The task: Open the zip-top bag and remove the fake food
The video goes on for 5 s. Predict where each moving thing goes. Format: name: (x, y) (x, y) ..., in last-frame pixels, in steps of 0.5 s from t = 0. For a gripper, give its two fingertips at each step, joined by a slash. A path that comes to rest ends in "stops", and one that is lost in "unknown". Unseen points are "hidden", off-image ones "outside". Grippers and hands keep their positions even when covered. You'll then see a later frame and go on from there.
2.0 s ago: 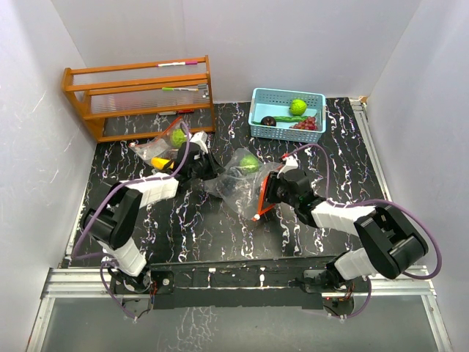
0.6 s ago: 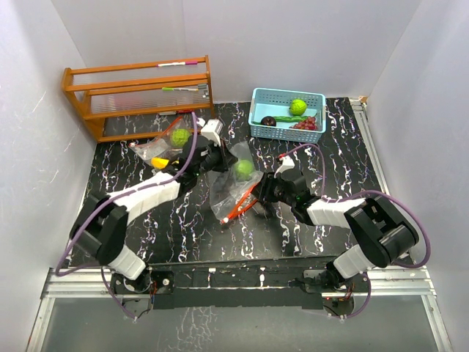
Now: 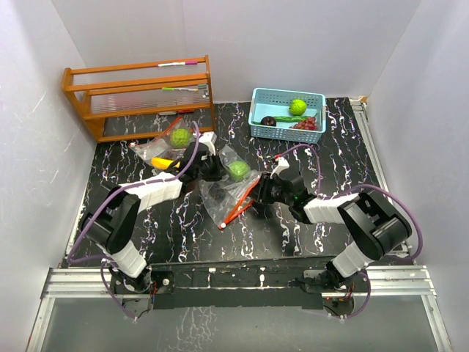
bumpy green fruit: (238, 170) (234, 166) (231, 164) (229, 164) (228, 164) (227, 165) (224, 165) (222, 165) (216, 164) stops
black grape bunch: (220, 190) (224, 190) (227, 190) (228, 190) (227, 190) (231, 188) (243, 180) (256, 155) (261, 123) hidden (270, 122)
dark round plum: (268, 122) (268, 122) (268, 122) (268, 122) (268, 122) (268, 122) (268, 122) (268, 122) hidden (289, 120) (289, 120)
robot's left gripper: (226, 171)/(226, 171) (225, 169)/(225, 169) (221, 164)/(221, 164) (219, 171)/(219, 171) (219, 172)/(219, 172) (217, 172)/(217, 172) (209, 175)/(209, 175) stops
robot's right gripper: (247, 193)/(250, 193) (238, 192)/(239, 192) (255, 159)/(256, 159) (236, 182)/(238, 183) (224, 188)/(232, 186) (226, 189)/(228, 189) (248, 174)/(250, 174) (261, 150)/(264, 150) (269, 104)/(272, 104) (262, 109)/(276, 108) (269, 137)/(270, 137)

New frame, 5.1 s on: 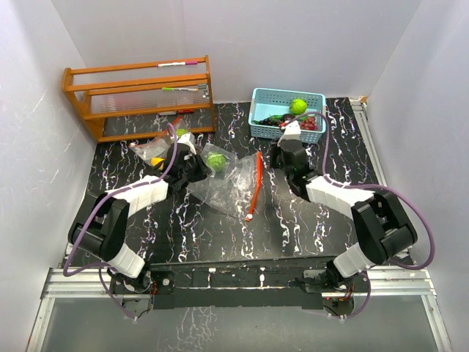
clear zip bag with orange seal: (226, 183) (228, 180) (229, 178) (229, 178) (228, 180) (227, 180) (230, 178) (229, 179) (228, 179) (222, 175) (218, 176)
bumpy green fruit: (215, 161) (229, 162) (229, 173) (230, 173) (227, 173) (230, 172) (231, 174) (229, 174) (227, 173) (224, 175) (225, 180)
robot's left gripper: (210, 171)/(211, 171) (212, 166)/(213, 166) (215, 161)/(216, 161) (216, 160)/(216, 160) (217, 167)/(217, 167) (217, 168)/(217, 168) (224, 160)/(225, 160) (225, 165)/(226, 165) (225, 169)/(225, 169) (223, 154)/(223, 154) (221, 169)/(222, 169)
robot's right gripper: (269, 151)/(270, 151) (254, 170)/(256, 170) (252, 173)/(254, 174) (248, 174)/(251, 175) (247, 175)/(252, 176) (241, 175)/(246, 175) (240, 176)/(245, 176) (238, 179)/(243, 179) (237, 182)/(244, 181) (235, 184)/(243, 183) (231, 184)/(239, 182)

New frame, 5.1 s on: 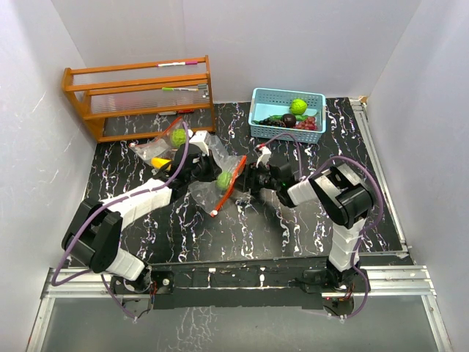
clear zip bag with orange seal: (218, 177) (215, 174) (214, 170) (212, 174) (210, 178) (213, 179) (218, 181) (218, 181) (217, 180) (219, 177) (240, 159)
bumpy green fruit: (225, 180) (224, 179) (224, 178) (224, 181) (224, 184) (231, 173) hidden hidden hidden (265, 118) (265, 118)
robot's left gripper: (221, 170)/(221, 170) (219, 172)/(220, 172) (224, 166)/(224, 166) (219, 170)/(220, 170) (218, 175)/(218, 175) (220, 174)/(220, 174) (221, 184)/(222, 184) (222, 184)/(223, 184) (217, 180)/(232, 180) (191, 167)/(210, 162) (178, 169)/(196, 161)
robot's right gripper: (230, 184)/(238, 182) (222, 189)/(232, 183) (220, 186)/(236, 175) (213, 184)/(230, 170) (213, 187)/(226, 175) (220, 179)/(235, 169) (257, 106)/(276, 106) (268, 106)/(289, 107) (256, 118)/(279, 114) (217, 152)/(236, 144) (217, 161)/(222, 159)

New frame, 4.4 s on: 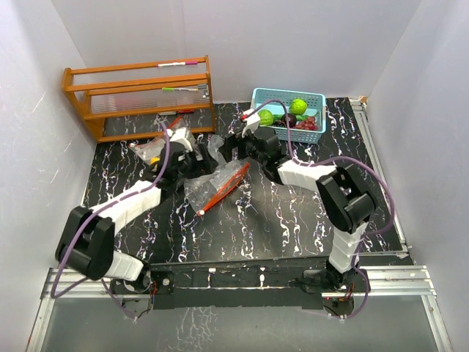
clear zip bag with orange seal: (215, 180) (237, 162) (258, 144) (293, 151) (309, 164) (314, 163) stops
clear zip bag with orange seal: (167, 150) (167, 150) (167, 150) (167, 150) (167, 150) (168, 151) (170, 152) (180, 161) (193, 175) stops
bumpy green fruit: hidden hidden (180, 137) (180, 137) (180, 137) (179, 137) (178, 137) (186, 145) (201, 159) (205, 162) (201, 158)
yellow banana: (169, 164) hidden hidden hidden hidden hidden (169, 164) (179, 171) (193, 185) stops
purple grape bunch: hidden hidden (174, 172) (174, 172) (174, 172) (174, 172) (174, 172) (181, 180) (194, 194) stops
robot's left gripper: (198, 166)/(216, 163) (178, 169)/(196, 160) (181, 172)/(199, 164) (184, 171)/(201, 163) (185, 170)/(203, 163) (170, 161)/(188, 150) (145, 170)/(160, 152) (142, 172)/(157, 153) (155, 164)/(166, 150) (165, 169)/(174, 156) (170, 164)/(177, 157)
robot's right gripper: (219, 148)/(238, 140) (216, 162)/(224, 158) (249, 132)/(250, 132) (326, 138)/(328, 139) (316, 132)/(336, 140) (225, 150)/(244, 145) (179, 149)/(194, 140) (192, 160)/(193, 159) (211, 179)/(212, 178) (211, 176)/(212, 175) (208, 171)/(209, 170)

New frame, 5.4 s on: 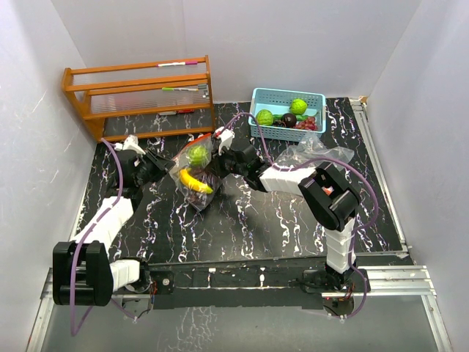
clear zip bag with orange seal: (195, 172) (197, 183) (191, 182) (196, 180) (205, 174) (222, 162) (226, 165) (226, 167) (223, 168) (222, 172) (221, 174)
bumpy green fruit: (197, 155) (207, 164) (209, 175) (213, 177) (219, 175) (233, 172) (241, 177) (243, 179) (240, 178) stops
yellow banana: (194, 183) (196, 191) (182, 186) (186, 182) (196, 174) (217, 161) (222, 167) (221, 171) (217, 171) (214, 176) (213, 179)
purple grape bunch: (196, 193) (194, 202) (184, 195) (188, 192) (198, 186) (216, 176) (218, 176) (216, 177) (211, 178) (207, 182) (206, 184)
robot's left gripper: (172, 163)/(174, 162) (172, 157)/(174, 155) (181, 144)/(182, 143) (187, 144)/(189, 144) (184, 142)/(193, 139) (182, 144)/(190, 142) (185, 136)/(193, 140) (213, 139)/(216, 146) (215, 144)/(215, 144) (216, 150)/(216, 150) (218, 155)/(218, 156)
robot's right gripper: (205, 168)/(207, 167) (208, 184)/(210, 182) (199, 177)/(211, 159) (194, 157)/(205, 143) (207, 148)/(208, 148) (218, 144)/(219, 143) (222, 148)/(222, 147) (222, 152)/(222, 151) (222, 152)/(222, 152) (222, 151)/(223, 145) (214, 149)/(221, 140)

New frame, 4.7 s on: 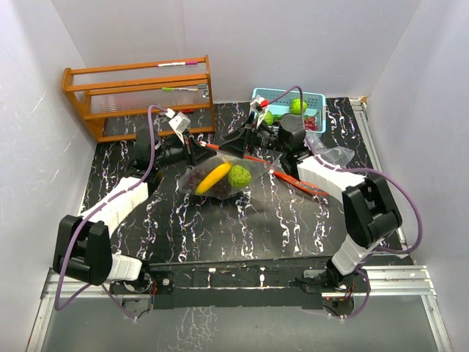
robot's right gripper: (219, 146)/(223, 138) (212, 150)/(219, 141) (209, 148)/(214, 139) (206, 150)/(210, 141) (203, 150)/(206, 144) (203, 149)/(205, 145) (207, 150)/(209, 146) (224, 142)/(225, 141) (215, 147)/(220, 139) (208, 150)/(212, 140) (207, 148)/(210, 141)

